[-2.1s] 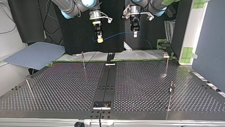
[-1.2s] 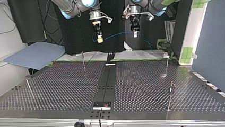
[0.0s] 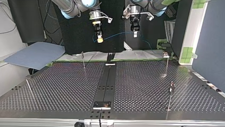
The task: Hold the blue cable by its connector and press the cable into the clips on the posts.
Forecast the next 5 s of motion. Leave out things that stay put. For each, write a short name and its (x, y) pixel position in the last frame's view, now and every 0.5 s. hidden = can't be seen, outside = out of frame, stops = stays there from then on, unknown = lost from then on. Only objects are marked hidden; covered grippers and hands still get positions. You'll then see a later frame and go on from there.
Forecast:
blue cable: (129, 33) (129, 33) (129, 33) (129, 33) (129, 33) (129, 31) (130, 27) (130, 31) (129, 35) (129, 39) (131, 43)
robot's left gripper: (135, 37) (135, 37) (135, 37) (135, 37) (135, 37) (138, 31) (139, 29) (138, 32) (140, 41) (143, 47) (148, 47)
robot's right gripper: (101, 40) (101, 40) (101, 40) (101, 40) (100, 40) (103, 38) (102, 34) (104, 38) (108, 49) (106, 54) (104, 62)

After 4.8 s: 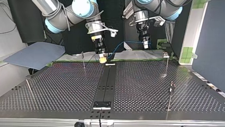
blue cable: (130, 42) (133, 45) (138, 53) (145, 60) (151, 71) (155, 77) (156, 79) (156, 80) (156, 83) (155, 87) (156, 87)
robot's left gripper: (146, 47) (151, 50) (159, 63) (170, 70) (181, 81) (189, 88) (188, 89) (190, 93) (188, 97) (190, 102) (190, 103)
robot's right gripper: (104, 60) (105, 65) (106, 70) (109, 73) (112, 78) (114, 78) (112, 79) (110, 80) (108, 82) (104, 89) (105, 92)

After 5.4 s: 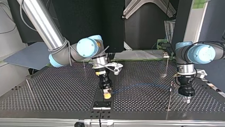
robot's left gripper: (188, 102) (186, 98) (187, 86) (180, 76) (177, 74) (172, 73) (171, 73) (176, 72) (179, 72) (172, 75) (168, 81)

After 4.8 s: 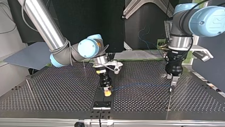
blue cable: (157, 85) (157, 85) (157, 85) (157, 85) (157, 85) (158, 85) (158, 85) (157, 80) (154, 75) (152, 73) (151, 71)
robot's left gripper: (172, 81) (163, 82) (159, 88) (158, 91) (158, 92) (160, 92) (158, 91) (148, 83) (136, 71) (130, 60) (125, 55)
robot's right gripper: (109, 91) (108, 91) (108, 91) (108, 91) (109, 91) (109, 90) (108, 90) (105, 82) (103, 74) (100, 68) (93, 63)

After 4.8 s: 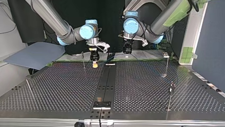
blue cable: (152, 73) (150, 69) (149, 68) (148, 68) (147, 67) (144, 66) (142, 65) (141, 66) (141, 66) stops
robot's left gripper: (127, 57) (123, 54) (121, 51) (118, 48) (113, 47) (109, 46) (103, 43) (98, 48) (96, 48) (95, 49) (94, 50)
robot's right gripper: (96, 64) (92, 57) (90, 46) (85, 39) (77, 40) (69, 42) (63, 47) (63, 48) (60, 52) (58, 54) (54, 54)

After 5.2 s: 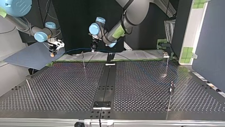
blue cable: (139, 66) (139, 66) (139, 66) (138, 69) (137, 72) (137, 73) (137, 73) (137, 70) (137, 68) stops
robot's left gripper: (93, 52) (94, 55) (96, 58) (98, 62) (99, 64) (101, 66) (100, 63) (92, 55) (88, 53) (86, 52) (85, 50)
robot's right gripper: (54, 54) (53, 55) (54, 56) (51, 58) (52, 61) (48, 63) (49, 63) (51, 63) (53, 63) stops

